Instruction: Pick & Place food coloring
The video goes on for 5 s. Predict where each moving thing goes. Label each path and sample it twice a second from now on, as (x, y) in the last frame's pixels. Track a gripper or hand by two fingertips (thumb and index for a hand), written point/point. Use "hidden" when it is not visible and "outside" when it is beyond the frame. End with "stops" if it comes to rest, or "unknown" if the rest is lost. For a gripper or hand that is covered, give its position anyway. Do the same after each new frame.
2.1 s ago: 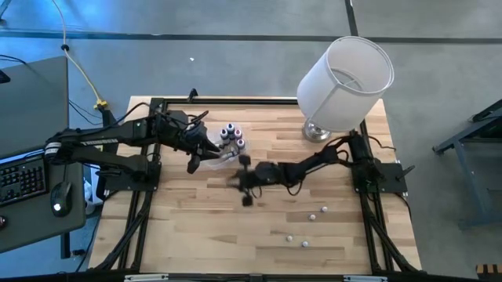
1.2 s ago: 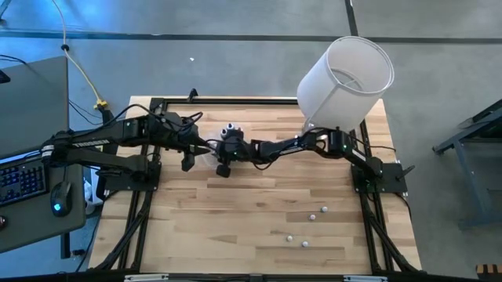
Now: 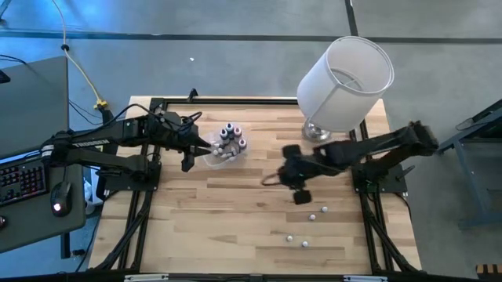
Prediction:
small white-capped food coloring bottle: (324, 209) hidden (324, 209) hidden hidden (311, 196) (268, 170) hidden hidden hidden (221, 156)
robot's left gripper: (210, 146)/(211, 152) (220, 141)/(220, 146) (225, 138)/(225, 143) (226, 135)/(227, 140) (226, 133)/(227, 138) (226, 133)/(227, 138) (226, 132)/(227, 138) (225, 136)/(226, 141) (216, 139)/(217, 145) stops
robot's right gripper: (279, 181)/(278, 175) (308, 214)/(306, 210) (318, 217)/(315, 212) (319, 212)/(317, 208) (318, 210)/(317, 207) (310, 203)/(309, 201) (271, 165)/(272, 163) (215, 150)/(216, 148) (203, 150)/(204, 149) (205, 148)/(207, 144) (215, 154)/(216, 147)

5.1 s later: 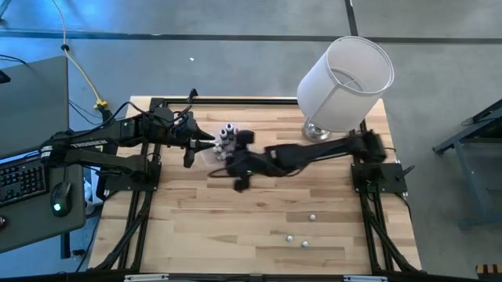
robot's right gripper: (225, 160)/(226, 152) (286, 201)/(285, 193) (308, 215)/(310, 208) (311, 216)/(313, 210) (311, 219)/(313, 212) (312, 221)/(314, 215) (311, 220)/(314, 215) (272, 200)/(273, 196) (225, 154)/(226, 150) (226, 146)/(227, 142) (226, 146)/(228, 141)

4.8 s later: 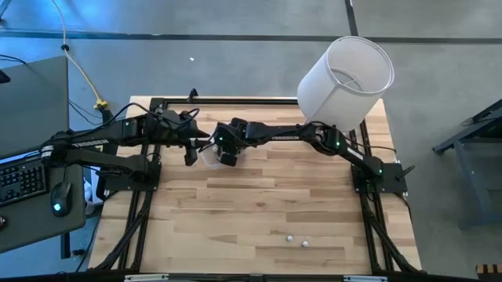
robot's right gripper: (226, 145)/(228, 141) (227, 150)/(228, 144) (275, 203)/(274, 197) (292, 236)/(291, 229) (288, 238)/(288, 232) (289, 243)/(288, 237) (290, 247)/(286, 241) (290, 249)/(285, 245) (285, 246)/(281, 242) stops

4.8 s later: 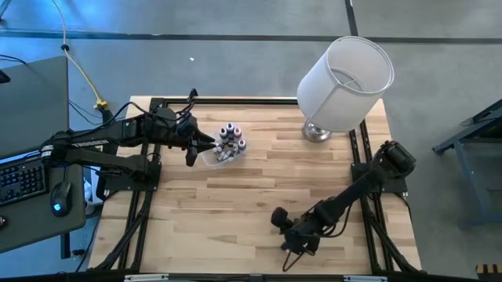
robot's left gripper: (215, 141)/(216, 145) (215, 141)/(215, 146) (214, 145)/(215, 150) (214, 146)/(214, 152) (214, 146)/(214, 151) (214, 146)/(214, 151) (214, 146)/(214, 151) (213, 146)/(213, 152) (213, 146)/(213, 151) (215, 150)/(216, 155) (233, 161)/(234, 166)
robot's right gripper: (284, 238)/(280, 234) (281, 250)/(279, 244) (283, 250)/(282, 244) (285, 253)/(284, 247) (285, 250)/(284, 244) (274, 240)/(273, 237) (236, 179)/(236, 175) (219, 151)/(220, 147) (219, 149)/(220, 141) (254, 166)/(255, 157) (299, 228)/(298, 221)

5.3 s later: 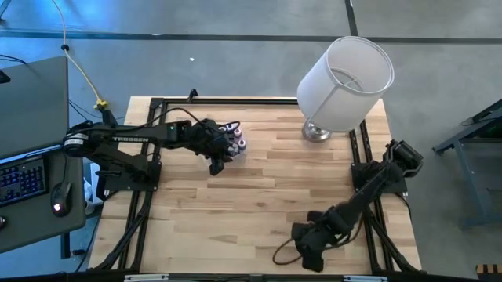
robot's left gripper: (231, 155)/(232, 160) (233, 155)/(234, 160) (234, 156)/(235, 160) (234, 156)/(235, 161) (234, 157)/(234, 161) (226, 149)/(226, 154) (207, 125)/(209, 131) (202, 126)/(204, 131) (185, 131)/(187, 137) (184, 139)/(185, 145) (198, 151)/(199, 157)
robot's right gripper: (305, 252)/(306, 242) (305, 251)/(305, 239) (305, 252)/(305, 240) (302, 251)/(302, 243) (300, 250)/(300, 246) (248, 205)/(248, 201) (218, 150)/(219, 146) (213, 153)/(215, 147) (237, 155)/(239, 145) (288, 160)/(291, 152) (306, 167)/(307, 159)

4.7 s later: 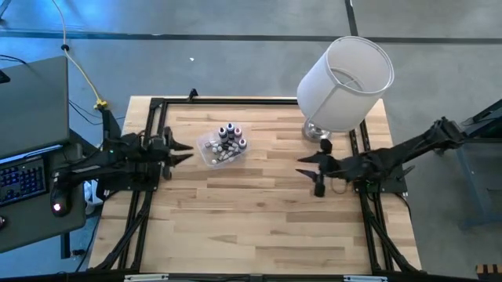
human hand: outside outside outside outside outside outside outside outside outside (14, 220)/(24, 206) (40, 205)/(50, 193)
robot's right gripper: (295, 168)/(296, 160) (308, 168)/(309, 160) stops

